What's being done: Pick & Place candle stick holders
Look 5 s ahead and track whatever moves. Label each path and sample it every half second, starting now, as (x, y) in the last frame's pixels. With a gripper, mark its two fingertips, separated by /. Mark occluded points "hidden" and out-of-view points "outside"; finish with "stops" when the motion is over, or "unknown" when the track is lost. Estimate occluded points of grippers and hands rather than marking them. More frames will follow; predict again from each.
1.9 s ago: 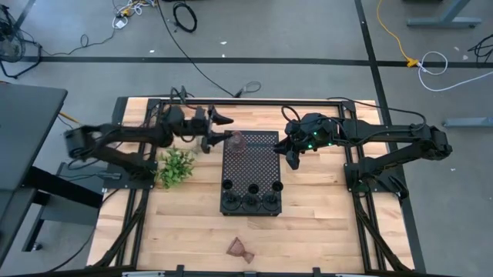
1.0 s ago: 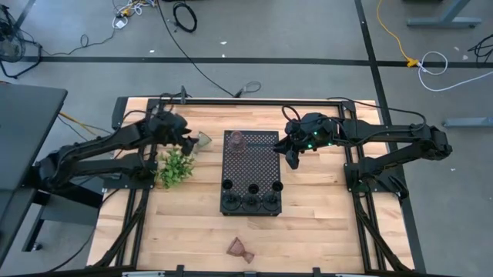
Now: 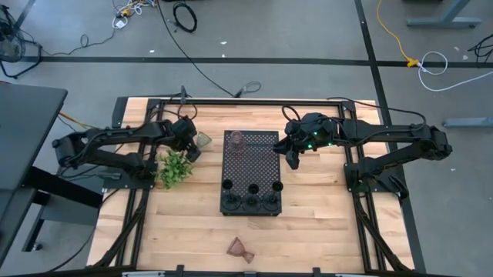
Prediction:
green glass candle holder: (200, 143) (200, 143) (201, 143) (202, 138) (196, 124) (207, 128) (221, 137) (223, 144) (231, 157) (234, 161) (237, 165)
robot's left gripper: (190, 144)/(197, 151) (190, 144)/(197, 152) (192, 147)/(196, 151) (189, 140)/(193, 146) (181, 122)/(184, 130) (195, 116)/(197, 125) (209, 118)/(208, 127) (215, 121)/(211, 128) (231, 130)/(225, 135) (238, 134)/(232, 137) (239, 138)/(233, 141)
robot's right gripper: (273, 150)/(274, 147) (273, 151)/(274, 147) (273, 153)/(274, 149) (273, 153)/(274, 149) (273, 153)/(274, 149) (269, 151)/(270, 147) (262, 144)/(262, 140) (259, 149)/(257, 143) (251, 154)/(247, 140) (243, 160)/(238, 146) (231, 178)/(224, 164)

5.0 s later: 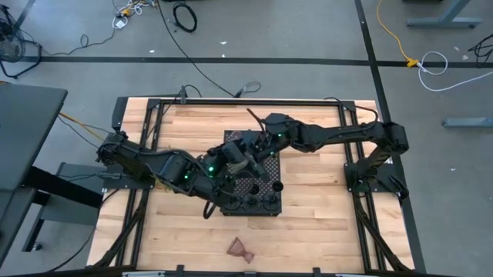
green glass candle holder: (237, 165) (237, 165) (237, 166) (247, 154) (264, 145) (270, 143) (273, 143) (276, 136) (268, 135) (262, 138) (255, 141)
robot's left gripper: (239, 138)/(233, 141) (239, 138)/(233, 141) (229, 120)/(226, 127) (209, 109)/(213, 117) (200, 121)/(204, 131) (198, 123)/(202, 134) stops
robot's right gripper: (231, 178)/(224, 164) (231, 179)/(225, 165) (231, 180)/(226, 167) (235, 172)/(233, 156) (249, 156)/(253, 140) (254, 151)/(260, 137) (257, 149)/(265, 136) (260, 142)/(268, 131) (252, 142)/(259, 130) (250, 149)/(255, 136) (241, 151)/(245, 138)

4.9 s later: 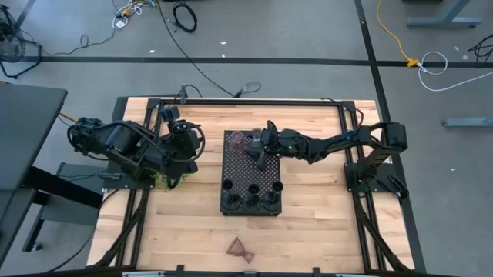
robot's left gripper: (200, 125)/(203, 136) (200, 125)/(203, 136) (200, 125)/(203, 136) (200, 125)/(203, 136) (200, 125)/(204, 136) (200, 125)/(204, 136) (201, 127)/(204, 137) (201, 127)/(204, 138) (204, 164)/(204, 175) (218, 228)/(215, 239) (234, 247)/(231, 257)
robot's right gripper: (243, 151)/(248, 138) (240, 152)/(245, 137) (240, 149)/(244, 138) (240, 147)/(245, 135) (239, 144)/(244, 133) (238, 145)/(244, 131) (239, 141)/(245, 126) (244, 137)/(249, 121) (267, 161)/(264, 140) (280, 167)/(274, 147) (279, 167)/(273, 149)

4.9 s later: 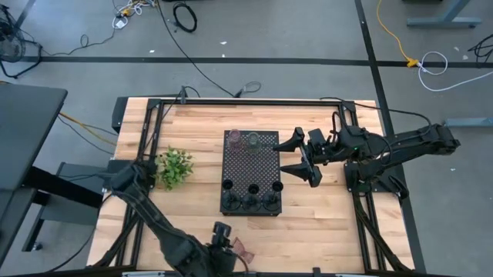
pink glass candle holder: (240, 250) hidden hidden hidden hidden hidden hidden hidden (203, 220) (198, 182) (217, 153)
robot's left gripper: (232, 246)/(230, 256) (239, 253)/(236, 262) (246, 250)/(241, 262) (246, 247)/(240, 261) (245, 243)/(239, 256) (243, 245)/(240, 252) (239, 251)/(236, 259) (231, 250)/(228, 259) (220, 220)/(220, 231) (207, 168)/(209, 180) (231, 142)/(232, 153)

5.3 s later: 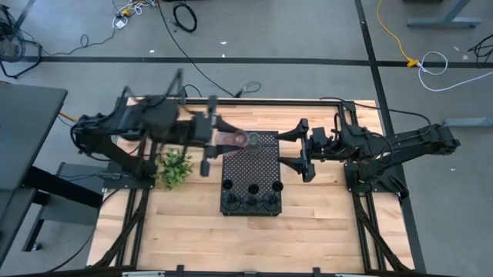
pink glass candle holder: (232, 142) (257, 135) (267, 135) (276, 135) (277, 134) (276, 133) (275, 132) (274, 131) (271, 131) (267, 130) (270, 134)
robot's left gripper: (246, 133)/(245, 144) (270, 128)/(268, 139) (280, 127)/(278, 137) (289, 130)/(287, 139) (290, 132)/(287, 141) (289, 130)/(287, 139) (290, 130)/(288, 138) (289, 130)/(286, 139) (290, 130)/(287, 141) (286, 123)/(282, 136) (286, 126)/(282, 135)
robot's right gripper: (276, 158)/(274, 137) (275, 146)/(277, 124) (275, 146)/(276, 123) (272, 145)/(272, 122) (271, 141)/(272, 125) (270, 140)/(271, 126) (267, 140)/(270, 123) (266, 138)/(268, 124) (265, 139)/(267, 126) (265, 133)/(265, 133) (265, 135)/(265, 133)

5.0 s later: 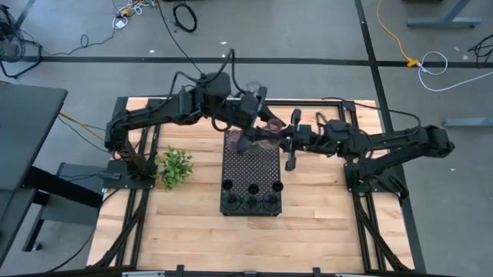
robot's left gripper: (286, 126)/(282, 135) (285, 124)/(282, 134) (285, 124)/(281, 135) (285, 125)/(281, 137) (286, 125)/(282, 137) (284, 127)/(282, 137) (284, 128)/(281, 138) (280, 124)/(277, 136) (258, 105)/(254, 120) (228, 102)/(225, 116) (223, 102)/(221, 116)
robot's right gripper: (265, 135)/(265, 133) (263, 142)/(266, 125) (263, 147)/(267, 122) (268, 148)/(270, 122) (257, 145)/(261, 119) (254, 135)/(258, 118) (253, 136)/(257, 121) (254, 134)/(257, 121) (254, 131)/(257, 124) (258, 125)/(261, 119) (261, 132)/(264, 127)

